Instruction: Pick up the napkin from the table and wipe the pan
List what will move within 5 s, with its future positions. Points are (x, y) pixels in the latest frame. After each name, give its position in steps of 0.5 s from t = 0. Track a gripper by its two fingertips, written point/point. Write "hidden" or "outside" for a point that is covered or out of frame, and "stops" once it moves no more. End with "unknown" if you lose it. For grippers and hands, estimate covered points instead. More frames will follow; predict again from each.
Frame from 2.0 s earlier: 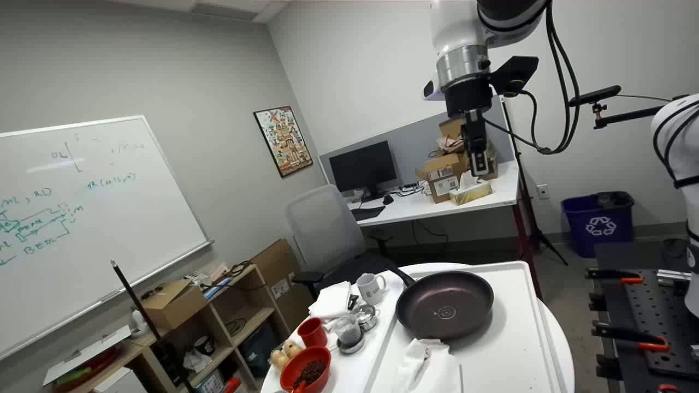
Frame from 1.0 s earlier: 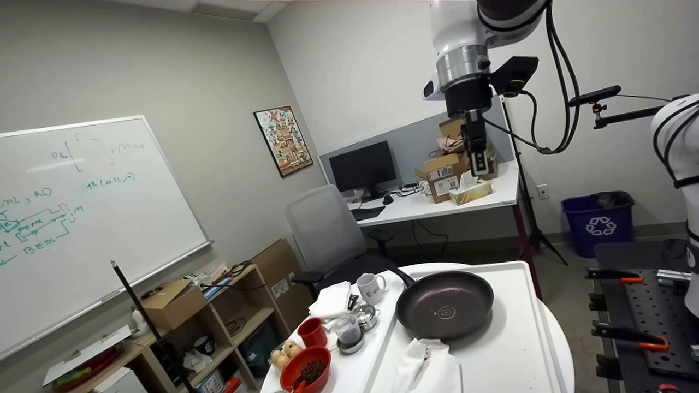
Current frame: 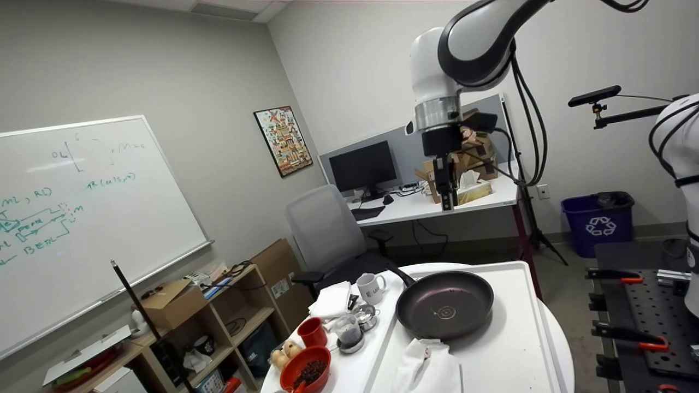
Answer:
gripper: (452, 205)/(448, 212) (439, 231)/(438, 246) (436, 240)/(447, 259) (427, 253)/(445, 271) (425, 277)/(445, 293) (437, 300)/(461, 315) (445, 303)/(475, 313) (434, 303)/(464, 313) (433, 303)/(461, 313) (427, 316)/(456, 326) (418, 330)/(447, 339)

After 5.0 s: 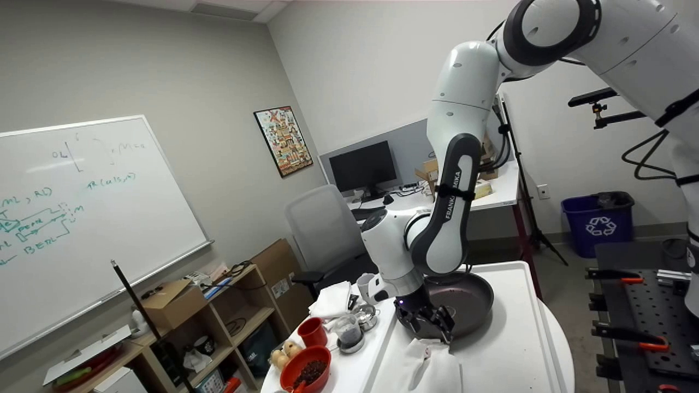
gripper: (418, 330)/(447, 339) (405, 332)/(432, 343) (407, 337)/(432, 347) (410, 342)/(434, 352) (415, 344)/(439, 354) (421, 347)/(445, 357) (432, 357)/(458, 365) (432, 355)/(458, 363) (436, 350)/(462, 358) (437, 353)/(463, 360) (439, 358)/(457, 363)

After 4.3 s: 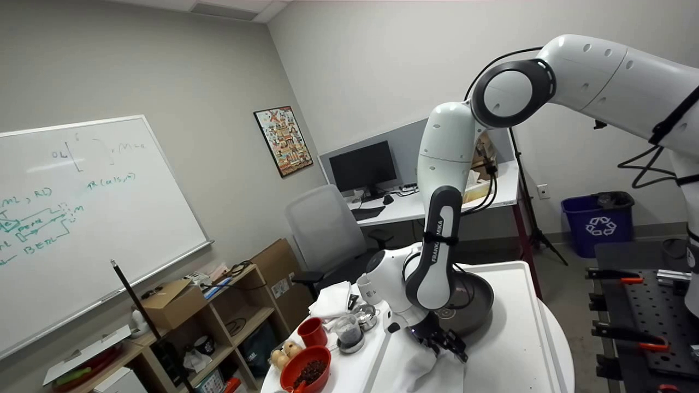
white cloth napkin: (431, 372) (431, 372) (431, 372) (425, 366) (410, 347) (394, 329) (396, 309) (414, 293) (434, 288) (448, 282) (453, 291)
gripper: (437, 352)/(463, 360) (438, 356)/(460, 362) (444, 361)/(451, 363) (440, 366)/(443, 367) (409, 352)/(412, 353) (394, 314)/(397, 316) (405, 292)/(407, 294) (428, 277)/(429, 278) (449, 275)/(449, 276) (462, 270)/(462, 271) (466, 281)/(466, 282)

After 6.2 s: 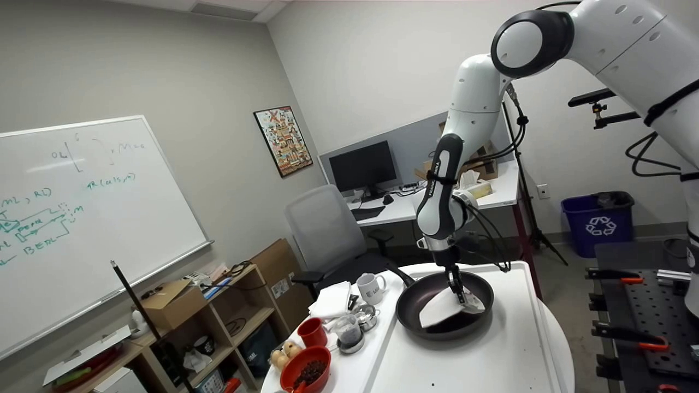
white cloth napkin: (449, 306) (442, 303) (431, 299) (428, 299) (429, 299) (430, 303) (434, 309) (442, 315) (448, 312) (450, 305) (449, 300)
gripper: (463, 301)/(463, 303) (455, 299)/(455, 300) (443, 295)/(442, 297) (441, 298)/(440, 299) (443, 300)/(442, 301) (442, 302)/(442, 304) (449, 315)/(449, 316) (463, 328)/(463, 329) (467, 323)/(467, 325) (471, 301)/(471, 302) (472, 295)/(471, 296)

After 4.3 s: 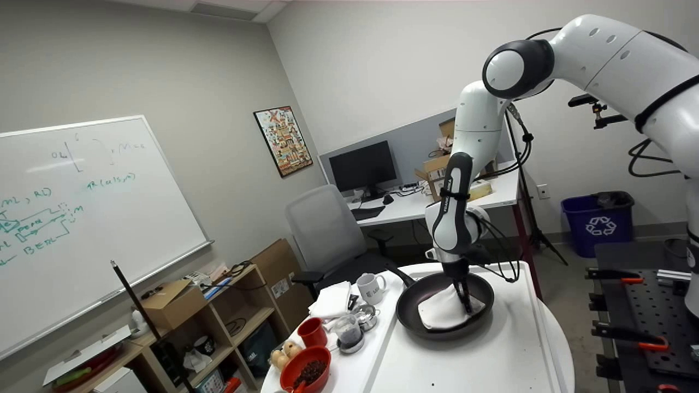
white cloth napkin: (450, 308) (449, 303) (448, 298) (446, 300) (443, 309) (439, 312) (429, 310) (421, 308) (434, 305) (447, 303) (459, 302)
gripper: (469, 311)/(469, 312) (472, 295)/(472, 297) (469, 296)/(469, 297) (461, 306)/(461, 307) (461, 318)/(462, 320) (457, 324)/(458, 325) (434, 320)/(435, 321) (425, 308)/(425, 310) (431, 296)/(430, 297) (455, 301)/(455, 302) (476, 307)/(476, 308)

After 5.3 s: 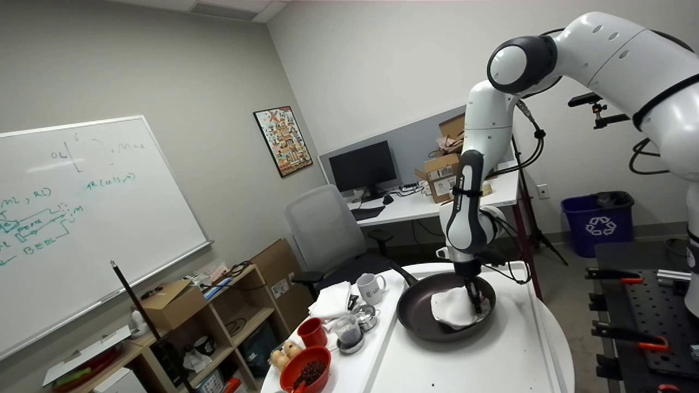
white cloth napkin: (459, 306) (452, 317) (435, 321) (422, 306) (423, 292) (441, 290) (451, 301) (448, 315) (432, 311) (428, 302) (431, 299)
gripper: (478, 312)/(478, 313) (474, 326)/(474, 327) (452, 327)/(453, 329) (423, 306)/(423, 308) (426, 292)/(426, 293) (453, 286)/(453, 288) (473, 307)/(473, 308) (465, 322)/(467, 323) (444, 311)/(444, 312) (438, 297)/(438, 298) (439, 292)/(440, 293)

